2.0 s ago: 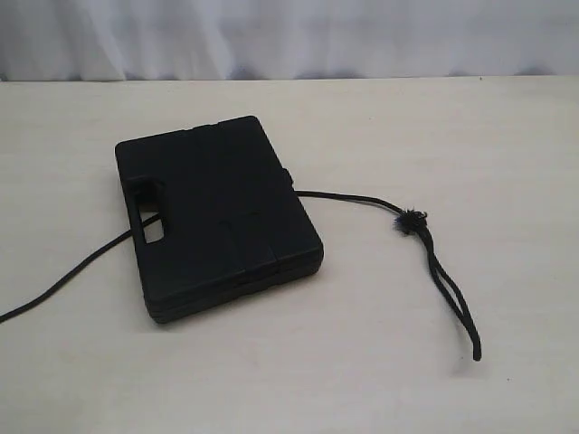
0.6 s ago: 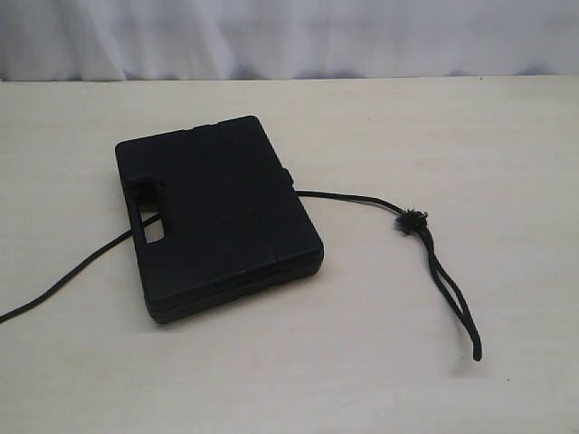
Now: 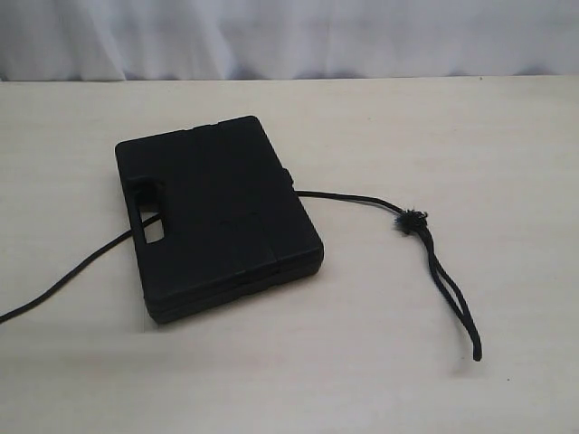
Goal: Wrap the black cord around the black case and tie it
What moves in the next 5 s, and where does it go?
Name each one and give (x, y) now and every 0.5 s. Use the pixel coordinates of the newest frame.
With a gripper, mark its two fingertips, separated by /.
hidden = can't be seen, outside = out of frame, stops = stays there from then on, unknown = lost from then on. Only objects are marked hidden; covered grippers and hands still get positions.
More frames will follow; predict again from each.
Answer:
black plastic case: (218, 217) (218, 217) (218, 217) (218, 217) (214, 210) (206, 194) (208, 180) (218, 165) (225, 160) stops
black cord with loop: (276, 244) (276, 244) (276, 244) (276, 244) (279, 247) (286, 250) (282, 244) (271, 231) stops
robot's left gripper: outside (44, 138)/(72, 141) (69, 207)/(108, 208) (109, 218)/(144, 215) (139, 225)/(155, 222) (144, 153)/(161, 150) (150, 132)/(168, 127) (174, 110)/(190, 101) (184, 105)/(199, 95) stops
robot's right gripper: outside outside outside outside outside outside (462, 148)/(465, 146) (446, 57)/(451, 54) (359, 153)/(364, 150) (261, 265)/(269, 259) (201, 302)/(261, 225)

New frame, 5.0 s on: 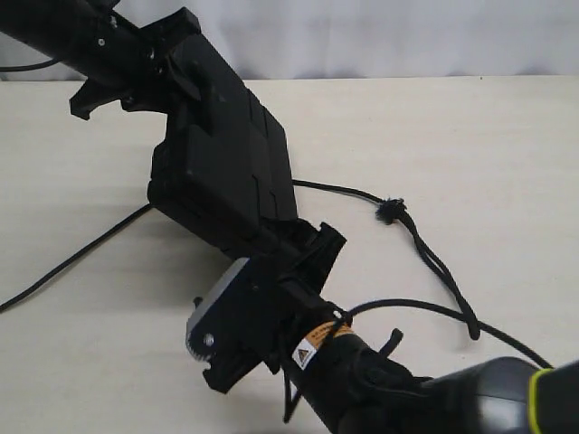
black plastic case: (226, 159) (227, 158) (230, 155) (239, 152) (265, 147) (269, 147) (268, 148) (264, 148) (261, 148) stops
robot's left gripper: (185, 107)/(200, 95) (185, 107)/(200, 95) (186, 102)/(202, 91) (172, 74)/(206, 64) (107, 21)/(137, 27) (79, 100)/(87, 104) (109, 84)/(146, 97) (186, 76)/(218, 84) (227, 98)/(256, 103) (227, 97)/(257, 103) (243, 53)/(274, 57)
robot's right gripper: (201, 302)/(261, 225) (204, 245)/(275, 198) (209, 221)/(255, 194) (217, 214)/(267, 195) (233, 199)/(287, 199) (228, 199)/(283, 201) (227, 208)/(281, 207) stops

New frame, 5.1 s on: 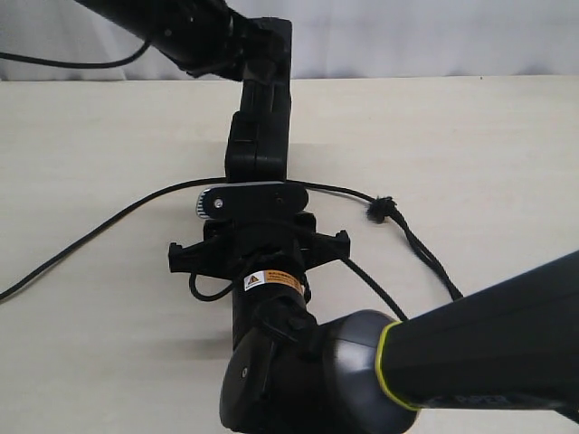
black plastic case: (259, 148) (258, 148) (261, 148) (254, 152) (252, 154) (254, 154) (264, 157) (273, 160) (276, 161) (287, 163) (290, 164)
robot's left gripper: (246, 73)/(276, 77) (254, 81)/(284, 84) (255, 81)/(285, 83) (253, 81)/(283, 85) (252, 82)/(282, 86) (257, 86)/(287, 89) (275, 103)/(306, 108) (292, 108)/(336, 114) (299, 89)/(344, 91) (304, 82)/(349, 83) outside/(290, 29)
robot's right gripper: (226, 209)/(280, 206) (217, 217)/(280, 206) (237, 226)/(323, 204) (229, 233)/(328, 195) (373, 80)/(452, 86) (324, 166)/(327, 167) (318, 160)/(321, 161) (317, 160)/(320, 161) (332, 162)/(335, 163) stops

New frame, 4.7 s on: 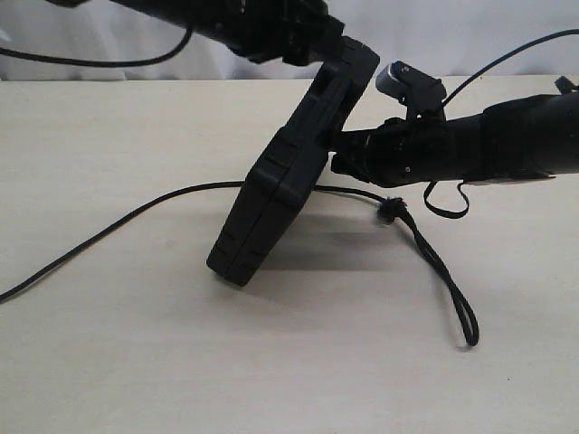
black plastic case: (290, 164) (290, 164) (290, 164) (290, 164) (290, 164) (277, 155) (254, 140) (244, 134) (244, 134) (237, 133) (239, 133)
black cord with loop: (271, 230) (271, 230) (271, 230) (271, 230) (271, 230) (264, 223) (253, 211) (250, 207) (252, 208) (246, 221) (245, 217)
robot's left gripper: (301, 45)/(346, 53) (223, 39)/(239, 61) (198, 231)/(199, 232) (210, 225)/(245, 283) (228, 192)/(279, 261) (243, 189)/(287, 248) (217, 176)/(258, 207) (195, 171)/(240, 198) (194, 172)/(238, 198) (185, 170)/(230, 196) (190, 168)/(234, 195)
robot's right gripper: (333, 163)/(336, 164) (333, 163)/(336, 164) (333, 163)/(336, 164) (333, 163)/(336, 164) (333, 163)/(336, 164) (327, 163)/(330, 164) (406, 145)/(410, 145) (383, 187)/(381, 150) (367, 199)/(371, 198) (384, 201)/(427, 194) (406, 248)/(383, 232)

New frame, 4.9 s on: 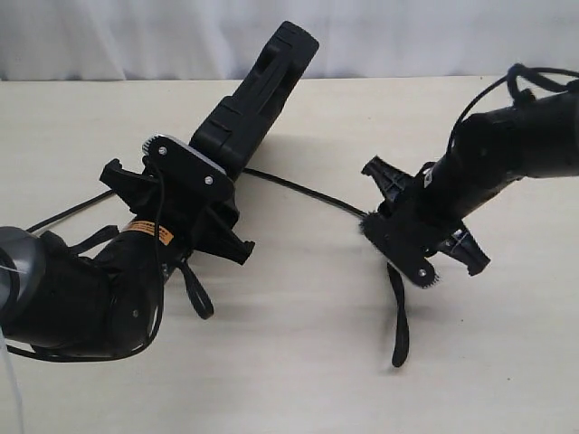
black plastic case: (239, 133) (241, 133) (246, 135) (268, 149) (291, 172) (289, 176) (289, 176) (289, 176) (301, 220) (306, 235) (306, 235)
black cord with loop: (246, 222) (240, 198) (235, 179) (236, 176) (237, 170) (235, 172) (235, 172) (237, 173) (237, 185) (236, 191) (234, 194)
robot's left gripper: (190, 168)/(234, 195) (190, 168)/(234, 195) (197, 168)/(239, 197) (221, 172)/(259, 207) (226, 183)/(265, 233) (226, 85)/(286, 131) (285, 105)/(328, 98) (305, 105)/(314, 102) (344, 96)/(345, 95) (323, 131)/(325, 130) (323, 138)/(325, 138)
robot's right gripper: (405, 245)/(386, 223) (369, 265)/(366, 262) (378, 199)/(380, 195) (353, 210)/(355, 208) (349, 173)/(352, 172) (351, 180)/(353, 179) (350, 184)/(352, 182) (350, 184)/(352, 183) (403, 204)/(433, 189) (332, 159)/(361, 153) (336, 165)/(345, 165)

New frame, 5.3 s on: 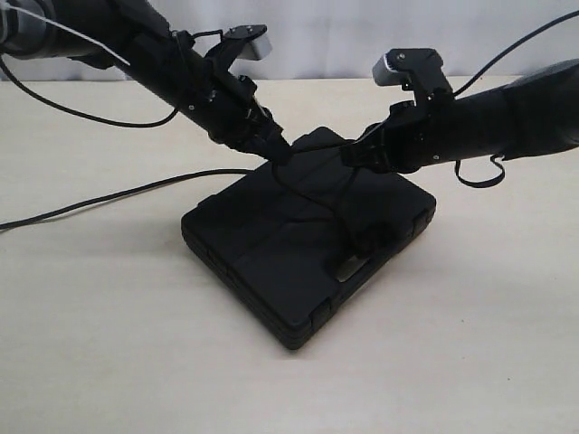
black cord with loop: (233, 195) (233, 195) (233, 191) (235, 189) (235, 189) (235, 190) (235, 190) (236, 190) (248, 179) (266, 166) (275, 177)
robot's left gripper: (286, 160)/(288, 161) (283, 158)/(284, 159) (263, 126)/(264, 126) (104, 98)/(138, 129) (39, 214)/(87, 197) (37, 228)/(82, 203) (42, 221)/(76, 191) (65, 240)/(94, 208) (96, 182)/(98, 180) (161, 154)/(162, 155) (174, 160)/(174, 162)
robot's right gripper: (347, 156)/(351, 156) (340, 162)/(343, 161) (333, 161)/(336, 161) (345, 158)/(348, 158) (341, 160)/(344, 160) (342, 163)/(345, 163) (342, 164)/(345, 163) (342, 164)/(345, 163) (340, 165)/(343, 164) (329, 153)/(332, 153) (326, 150)/(329, 150)

